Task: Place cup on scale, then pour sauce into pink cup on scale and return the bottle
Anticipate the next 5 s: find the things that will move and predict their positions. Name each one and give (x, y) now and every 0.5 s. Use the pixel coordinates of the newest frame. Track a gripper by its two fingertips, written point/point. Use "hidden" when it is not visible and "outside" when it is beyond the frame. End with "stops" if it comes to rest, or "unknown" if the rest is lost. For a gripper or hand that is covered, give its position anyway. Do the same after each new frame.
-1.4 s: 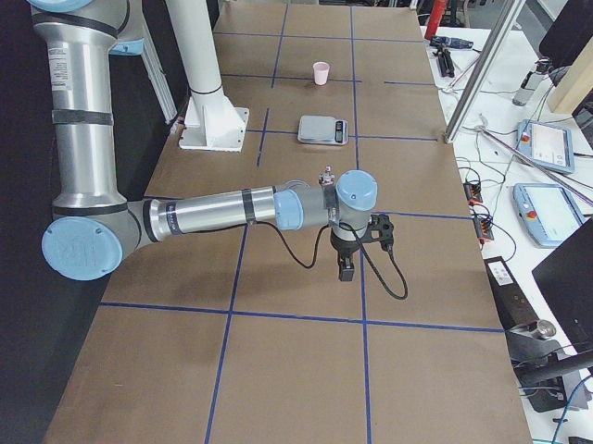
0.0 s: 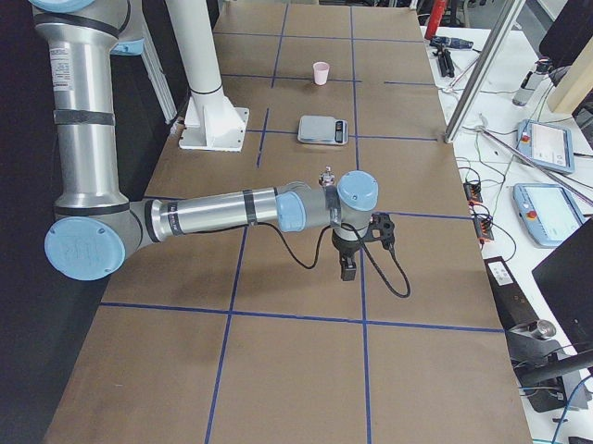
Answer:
pink cup: (321, 73) (321, 73) (321, 73) (320, 73) (319, 73) (318, 73) (318, 75) (319, 83) (320, 101) (320, 114) (320, 117)
robot's left gripper: outside (334, 12)/(329, 17) (331, 34)/(329, 40) (328, 49)/(325, 56) (325, 57)/(321, 64) (323, 64)/(320, 70) (321, 68)/(321, 69) (325, 72)/(325, 72) (322, 96)/(322, 97) (323, 112)/(323, 112) (322, 112)/(322, 112)
robot's right gripper: (341, 248)/(345, 277) (341, 241)/(348, 269) (339, 237)/(347, 264) stops

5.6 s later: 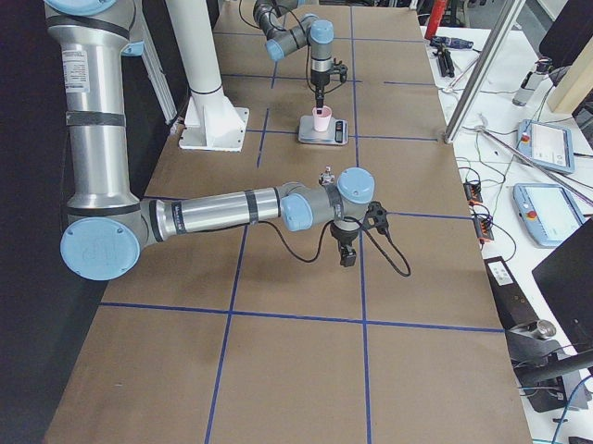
robot's left gripper: (321, 109)/(321, 114) (319, 88)/(318, 97) (325, 72)/(325, 80) (336, 62)/(336, 71) (345, 53)/(343, 63) (346, 52)/(344, 62) (346, 53)/(344, 62) (349, 46)/(345, 56) (352, 33)/(346, 45) stops
robot's right gripper: (336, 236)/(344, 263) (331, 226)/(340, 252) (317, 212)/(327, 236) (305, 199)/(314, 221) (308, 189)/(315, 209) (312, 189)/(317, 208) (312, 188)/(315, 207) (314, 188)/(317, 206) (315, 190)/(318, 208) (321, 189)/(323, 207) (328, 185)/(329, 204)

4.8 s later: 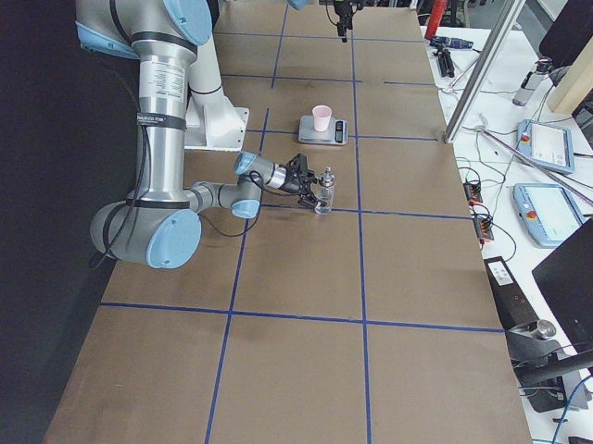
clear glass sauce bottle: (325, 193) (326, 193) (327, 193) (329, 191) (331, 181) (332, 168) (331, 150) (329, 132) (326, 121) (320, 124) (321, 125)
robot's right gripper: (325, 185)/(327, 205) (331, 186)/(332, 205) (334, 188)/(335, 206) (337, 190)/(338, 204) (341, 180)/(341, 193) (343, 161)/(345, 170) (339, 140)/(342, 144) (338, 130)/(340, 134) (332, 125)/(336, 128) (325, 133)/(330, 131) (325, 135)/(330, 128)

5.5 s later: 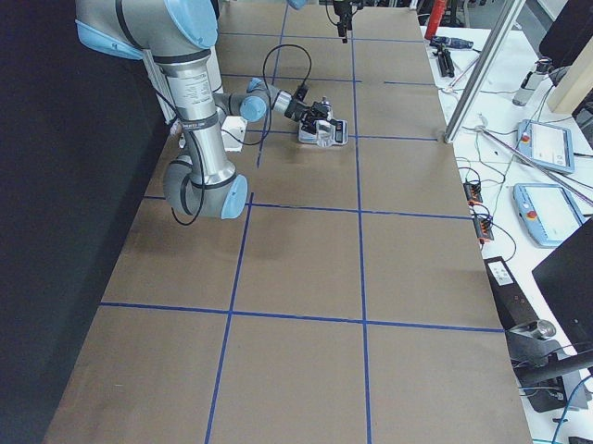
clear glass sauce bottle: (324, 125) (327, 124) (329, 123) (330, 122) (332, 120) (331, 118) (329, 117) (327, 122) (324, 128) (322, 145) (319, 162)
robot's right gripper: (331, 134)/(337, 125) (336, 135)/(341, 125) (337, 136)/(342, 123) (340, 133)/(344, 118) (341, 129)/(345, 113) (340, 127)/(345, 111) (338, 126)/(343, 111) (335, 129)/(340, 117) (332, 137)/(337, 131) (330, 146)/(333, 150) (327, 167)/(330, 177)

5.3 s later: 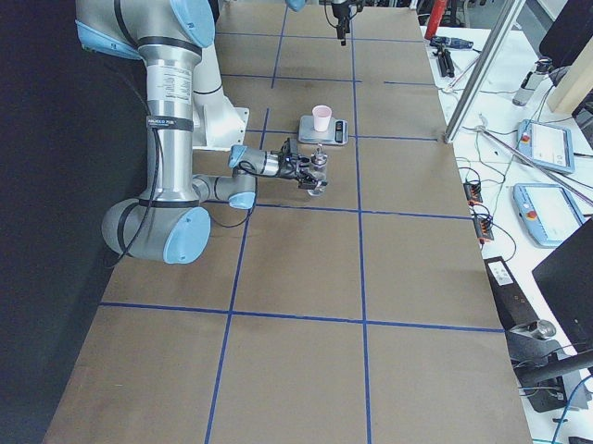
clear glass sauce bottle: (318, 173) (319, 178) (321, 183) (322, 186) stops
robot's right gripper: (326, 171)/(328, 183) (329, 178)/(331, 191) (330, 183)/(331, 196) (330, 185)/(331, 199) (330, 186)/(331, 199) (329, 186)/(330, 203) (327, 184)/(328, 203) (319, 184)/(321, 202) (314, 187)/(316, 206) (304, 192)/(307, 211) (296, 204)/(300, 224)

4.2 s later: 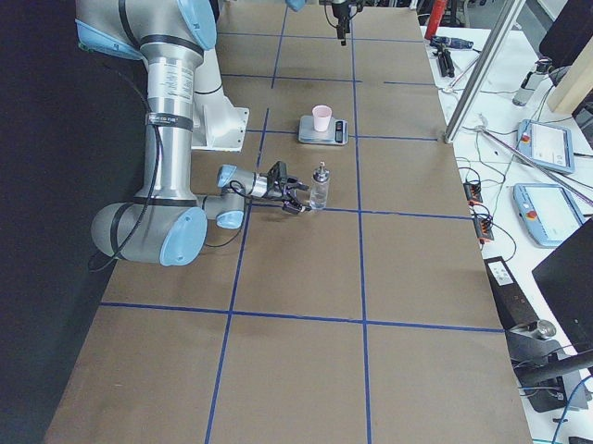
robot's left gripper: (349, 34)/(345, 46) (349, 34)/(345, 46) (349, 35)/(345, 46) (349, 35)/(344, 46) (347, 30)/(342, 41) (355, 10)/(348, 18) outside outside outside outside outside/(337, 0)
robot's right gripper: (310, 190)/(312, 209) (300, 196)/(303, 216) (298, 211)/(303, 232) (320, 236)/(325, 259) (367, 247)/(377, 271) (378, 247)/(391, 275) (362, 262)/(373, 292) (347, 275)/(357, 306) (339, 283)/(348, 315) (348, 278)/(357, 308) (340, 273)/(346, 304)

